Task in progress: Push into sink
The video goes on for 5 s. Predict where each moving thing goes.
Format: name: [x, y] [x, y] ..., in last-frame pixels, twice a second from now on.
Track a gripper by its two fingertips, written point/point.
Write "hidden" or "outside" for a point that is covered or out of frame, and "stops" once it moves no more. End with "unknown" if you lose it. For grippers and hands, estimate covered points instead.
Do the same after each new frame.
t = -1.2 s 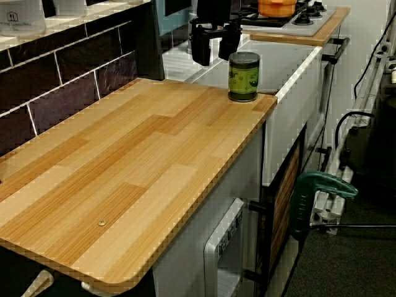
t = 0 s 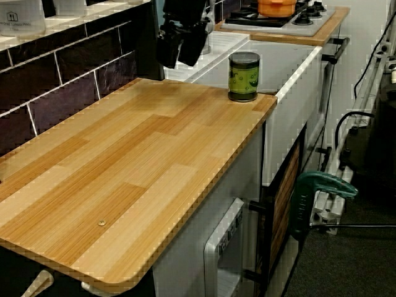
black robot gripper: [168, 67]/[188, 64] [170, 79]/[195, 75] [180, 90]/[208, 85] [203, 99]/[229, 93] [217, 102]/[241, 95] [219, 96]/[240, 91] [218, 91]/[239, 86] [218, 87]/[237, 81] [219, 82]/[237, 76] [222, 76]/[239, 71] [225, 71]/[241, 67]

